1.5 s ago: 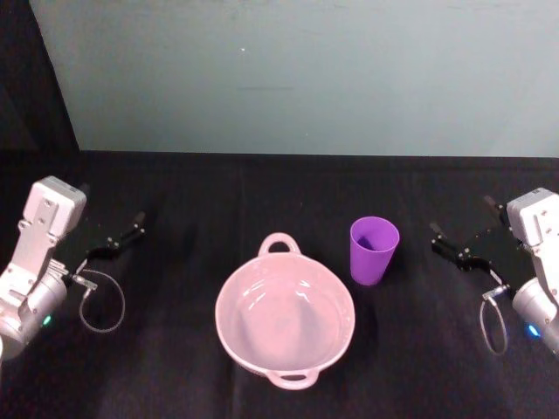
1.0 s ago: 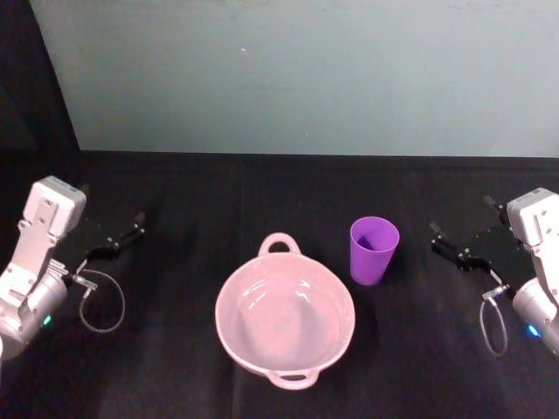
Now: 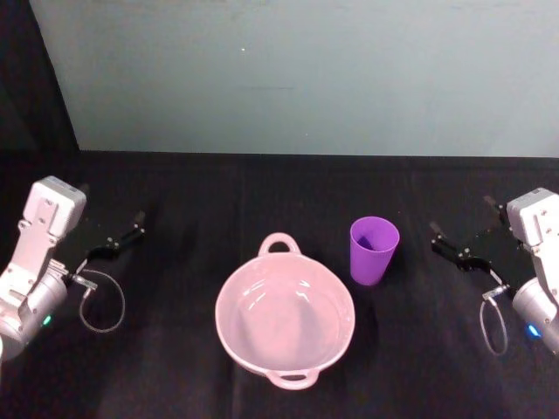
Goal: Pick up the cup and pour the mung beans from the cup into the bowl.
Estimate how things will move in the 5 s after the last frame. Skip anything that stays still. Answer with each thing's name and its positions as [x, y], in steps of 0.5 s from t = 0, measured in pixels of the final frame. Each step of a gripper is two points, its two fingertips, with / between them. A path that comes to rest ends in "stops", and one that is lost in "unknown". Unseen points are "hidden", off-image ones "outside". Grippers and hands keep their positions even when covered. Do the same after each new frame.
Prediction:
robot's right gripper: [433, 225]/[484, 199] [433, 225]/[484, 199] [442, 229]/[495, 202] [396, 274]/[439, 246] [365, 268]/[407, 241] [349, 253]/[390, 226] [345, 250]/[386, 224] [350, 247]/[381, 227] stops

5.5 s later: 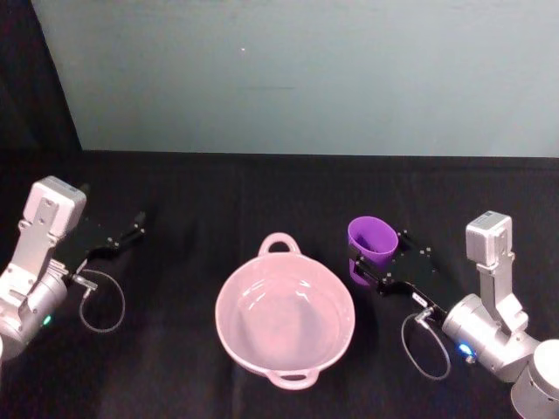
purple plastic cup: [370, 250] [370, 250] [370, 250] [370, 250] [370, 250] [370, 250] [374, 229] [379, 194] [381, 177] [379, 172] [377, 166]
robot's right gripper: [351, 246]/[380, 227] [351, 246]/[380, 227] [351, 246]/[380, 227] [351, 246]/[380, 227] [351, 246]/[380, 227] [351, 246]/[380, 227] [352, 245]/[382, 225] [358, 198]/[390, 176] [357, 161]/[390, 139] stops

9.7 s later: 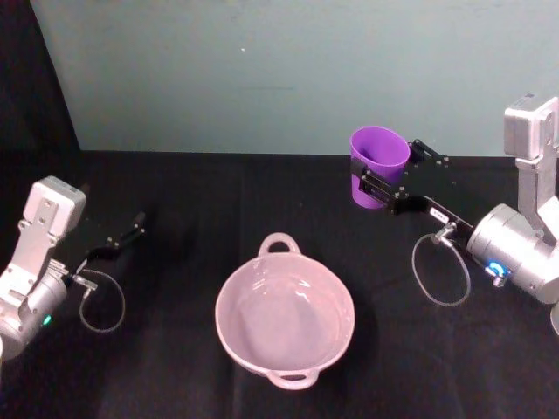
purple plastic cup: [377, 166] [377, 166] [377, 166] [378, 168] [383, 193] [378, 229] [361, 242] [351, 240] [352, 245] [352, 244] [347, 244]
green mung beans: hidden hidden hidden hidden hidden hidden [370, 249] [361, 245] [354, 251] [340, 260] [316, 287]
robot's right gripper: [354, 160]/[387, 138] [354, 160]/[387, 138] [354, 160]/[387, 138] [354, 160]/[387, 138] [361, 185]/[393, 165] [357, 236]/[388, 209] [342, 254]/[366, 215] [332, 260]/[345, 217] [334, 266]/[337, 225] [337, 267]/[331, 230] [337, 266]/[327, 232]

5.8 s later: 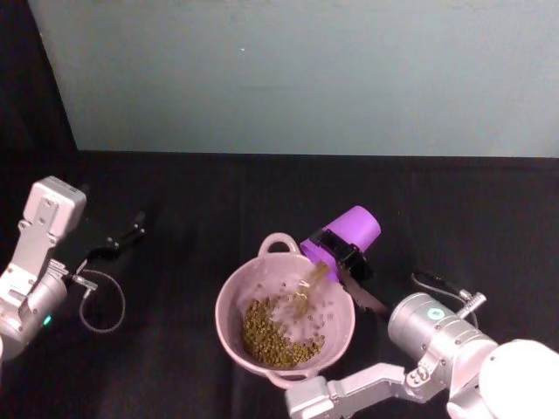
purple plastic cup: [340, 244] [337, 244] [339, 243] [360, 218] [380, 193] [388, 207] [384, 237] [381, 250] [379, 255] [378, 258] [379, 261]
robot's right gripper: [329, 268]/[312, 239] [329, 267]/[307, 243] [333, 264]/[310, 243] [327, 248]/[325, 211] [348, 200]/[379, 161] [372, 202]/[407, 179] [359, 239]/[391, 218] [360, 246]/[391, 226] [358, 253]/[389, 233] stops

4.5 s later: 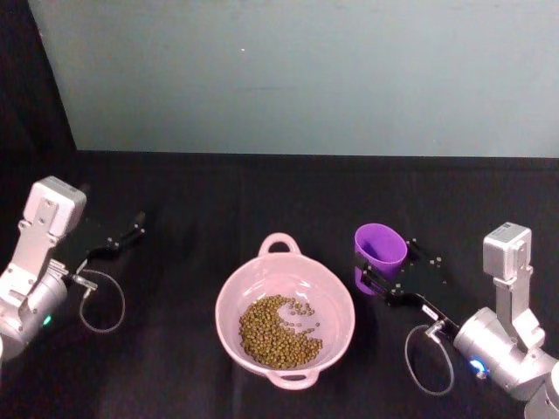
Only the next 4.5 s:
robot's right gripper: [358, 254]/[388, 235] [356, 256]/[391, 233] [353, 259]/[395, 232] [357, 244]/[401, 215] [383, 224]/[432, 195] [439, 224]/[500, 209] [445, 247]/[505, 238] stops

